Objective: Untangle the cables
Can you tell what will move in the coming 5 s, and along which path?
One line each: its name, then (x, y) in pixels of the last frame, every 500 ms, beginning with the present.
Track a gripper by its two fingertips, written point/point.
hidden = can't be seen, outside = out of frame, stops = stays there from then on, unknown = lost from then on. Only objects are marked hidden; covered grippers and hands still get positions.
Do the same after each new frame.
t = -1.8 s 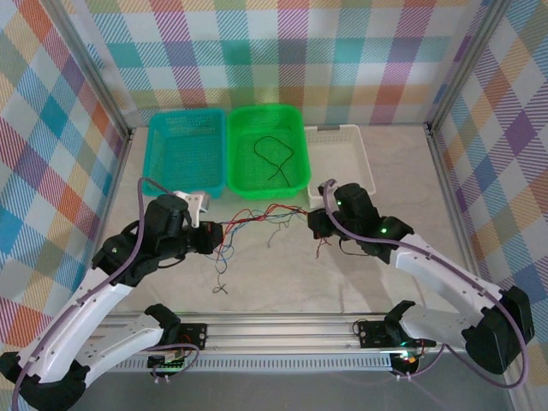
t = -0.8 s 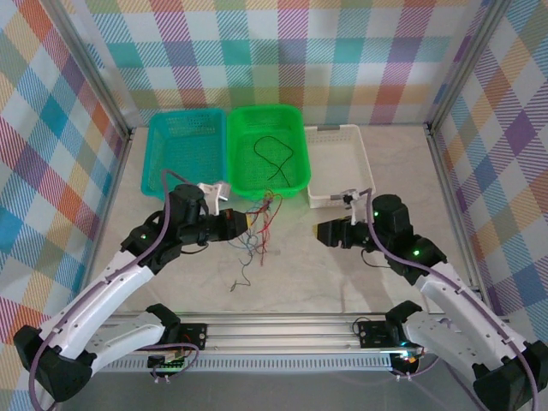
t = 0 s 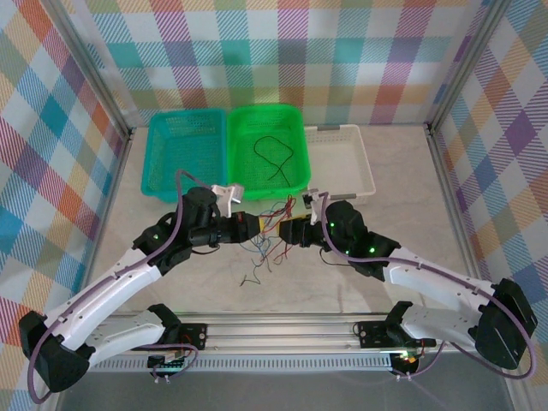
red cable: (279, 218) (279, 220) (282, 222) (281, 225) (280, 227) (287, 223) (297, 215) (327, 206) (405, 190) (412, 184) (368, 183)
blue cable: (261, 241) (260, 241) (259, 243) (261, 245) (262, 248) (263, 247) (264, 244) (243, 244) (214, 252) (216, 254) (232, 261)
blue cable: (267, 229) (265, 231) (266, 232) (268, 235) (269, 239) (274, 236) (279, 230) (268, 231) (239, 240) (238, 240) (248, 246)
black cable: (274, 233) (277, 232) (277, 232) (279, 235) (278, 239) (281, 233) (286, 225) (280, 225) (253, 231) (249, 233) (257, 240)
black cable: (258, 255) (257, 256) (257, 258) (258, 259) (258, 261) (259, 260) (260, 258) (241, 260) (216, 268) (218, 273) (231, 279)
red cable: (282, 228) (276, 233) (278, 235) (278, 239) (277, 244) (282, 236) (288, 223) (283, 224) (264, 237) (264, 243) (269, 254)
robot's left gripper: (262, 224)/(263, 224) (262, 229)/(263, 229) (264, 231)/(265, 231) (267, 232)/(268, 232) (269, 235)/(270, 235) (267, 235)/(268, 235) (266, 235)/(267, 235) (242, 227)/(243, 227) (210, 231)/(211, 231) (212, 236)/(213, 235) (247, 233)/(258, 233)
robot's right gripper: (277, 224)/(287, 221) (280, 206)/(296, 204) (278, 207)/(294, 200) (278, 217)/(295, 207) (278, 202)/(298, 192) (295, 188)/(297, 188) (322, 180)/(324, 179) (379, 175)/(381, 176) (438, 172)/(440, 173) (443, 166)/(445, 166) (358, 167)/(359, 168)

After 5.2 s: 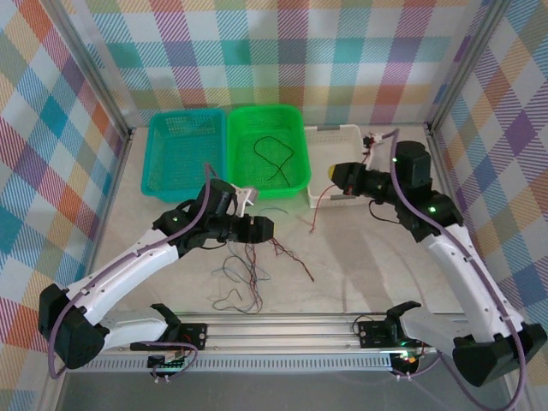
red cable: (339, 182) (301, 194) (291, 201) (226, 165) (187, 142) (174, 127) (176, 122) (184, 134) (188, 141) (198, 149) (208, 156)
blue cable: (241, 267) (239, 265) (239, 265) (239, 265) (239, 265) (239, 265) (237, 266) (237, 266) (237, 266) (247, 255) (256, 243)
robot's left gripper: (259, 230)/(274, 231) (284, 229)/(298, 236) (292, 232)/(292, 232) (214, 173)/(214, 173) (191, 152)/(192, 152) (179, 134)/(180, 134) (181, 122)/(182, 121) (189, 132)/(190, 132) (196, 155)/(199, 153) (194, 152)/(205, 142) (231, 184)/(244, 177)
robot's right gripper: (330, 170)/(331, 170) (296, 179)/(297, 179) (288, 185)/(289, 185) (289, 202)/(302, 200) (262, 271)/(275, 261) (253, 280)/(263, 271) (256, 272)/(259, 270) (255, 270)/(258, 267) (257, 271)/(258, 271) (258, 260)/(258, 259) (266, 235)/(266, 235)

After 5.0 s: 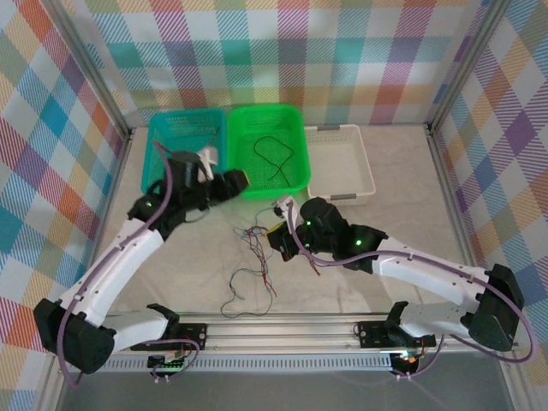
blue cable: (256, 243) (270, 214) (283, 184) (298, 169) (313, 163) (328, 158) (336, 152) (343, 146) (344, 151) (342, 163) (340, 176)
blue cable: (255, 252) (261, 252) (267, 252) stops
black cable: (248, 287) (261, 286) (274, 286) (279, 286) stops
red cable: (274, 253) (278, 255) (283, 257) stops
robot's left gripper: (232, 185)/(245, 179) (247, 232)/(258, 232) (268, 249)/(280, 251) (272, 256)/(284, 259) (261, 251)/(274, 254) (245, 255)/(258, 258) (241, 260)/(254, 263) stops
robot's right gripper: (266, 235)/(267, 235) (271, 207)/(272, 207) (292, 173)/(293, 172) (322, 126)/(323, 125) (334, 120)/(335, 120) (332, 142)/(332, 142) (352, 155)/(353, 155) (361, 145)/(361, 145) (358, 132)/(358, 133) (351, 162)/(351, 163) (347, 146)/(362, 155)

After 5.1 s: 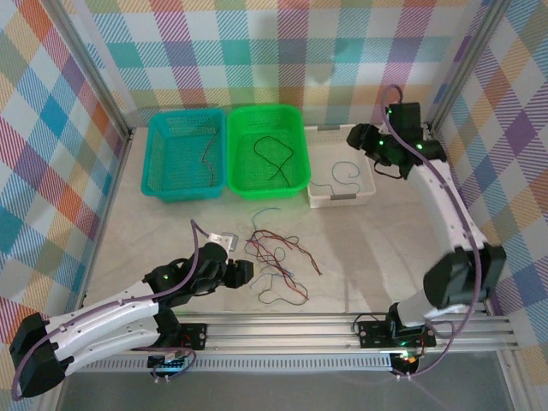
blue cable: (269, 253) (269, 253) (269, 253) (269, 253) (276, 256) (289, 263) (298, 265) (295, 269) (283, 255) (281, 251) (287, 254)
black cable: (271, 248) (271, 248) (271, 248) (271, 248) (277, 232) (284, 218) (288, 201) (287, 195) (282, 186) stops
black cable: (279, 286) (279, 286) (279, 286) (279, 286) (283, 285) (288, 283) (289, 281) (294, 281) (293, 261) stops
red cable: (284, 258) (284, 258) (284, 258) (284, 258) (292, 257) (307, 258) (302, 259) (304, 264) (281, 241) (279, 237) (289, 238)
robot's left gripper: (238, 265)/(252, 267) (232, 263)/(246, 264) (230, 263)/(245, 264) (233, 266)/(248, 267) (248, 255)/(262, 253) (261, 250)/(271, 248) (275, 246)/(289, 245) (285, 254)/(295, 253) (263, 257)/(276, 256) (254, 255)/(265, 261) (252, 260)/(268, 267)
robot's right gripper: (351, 138)/(368, 148) (295, 246)/(312, 244) (274, 259)/(288, 257) (278, 252)/(279, 252) (279, 229)/(280, 229) (283, 200)/(283, 199) (287, 184)/(288, 184) (286, 175)/(286, 174) (287, 164)/(288, 164) (288, 161)/(288, 161) (284, 167)/(284, 167)

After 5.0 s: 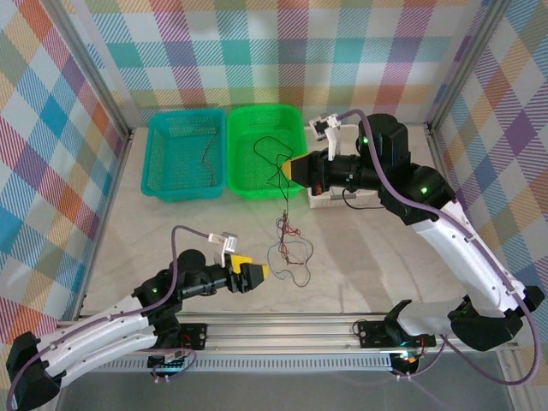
blue cable: (287, 254) (287, 256) (280, 253) (244, 224) (225, 223) (195, 219) (176, 213) (145, 208) (128, 194) (260, 149) (319, 118)
black cable: (282, 187) (278, 189) (282, 185) (340, 179) (357, 191) (355, 203) (355, 213) (363, 224) (378, 234) (370, 231) (366, 229)
black cable: (295, 259) (295, 259) (296, 258) (289, 258) (302, 258) (300, 258) (301, 258) (306, 261) (311, 264) stops
red cable: (289, 238) (282, 241) (281, 237) (262, 226) (294, 225) (291, 237) (295, 239) (315, 242) (337, 251) (336, 255) (336, 256)
robot's left gripper: (252, 260)/(268, 267) (264, 251)/(277, 258) (263, 250)/(263, 250) (201, 233)/(201, 233) (154, 233)/(155, 233) (111, 214)/(112, 214) (74, 199)/(74, 199) (65, 181)/(66, 181) (39, 174)/(40, 174) (206, 121)/(206, 121) (296, 62)/(296, 62)
robot's right gripper: (284, 167)/(284, 167) (281, 170)/(281, 170) (290, 164)/(291, 163) (377, 154)/(377, 155) (401, 166)/(402, 166) (405, 180)/(406, 181) (407, 195)/(408, 195) (409, 205)/(410, 205) (412, 213)/(412, 214) (401, 202)/(402, 203) (404, 199)/(405, 199)

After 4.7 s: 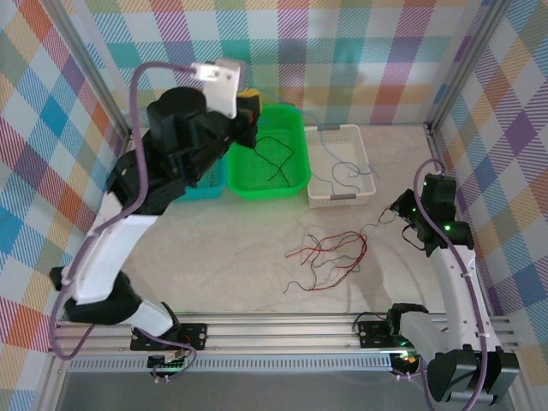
blue cable: (313, 131) (323, 109) (354, 122) (363, 146) (349, 165) (346, 168) (339, 176) stops
black cable: (366, 229) (366, 229) (366, 227) (366, 226) (366, 226) (365, 224) (363, 221) (360, 214) (356, 207) (354, 192) (352, 156)
robot's left gripper: (253, 92)/(253, 93) (321, 70)/(321, 70) (341, 83)/(341, 83) (337, 105)/(338, 105) (318, 137)/(318, 137) (327, 141)/(327, 141) (316, 158)/(331, 160) (299, 170)/(324, 174) (314, 236)/(334, 249) (318, 243)/(330, 252) (300, 252)/(307, 257)
robot's right gripper: (403, 200)/(403, 201) (403, 198)/(404, 198) (396, 197)/(397, 198) (395, 198)/(396, 198) (395, 197)/(396, 198) (386, 197)/(387, 197) (380, 194)/(380, 194) (377, 172)/(378, 172) (366, 171)/(367, 171) (369, 165)/(370, 165) (378, 106)/(378, 106)

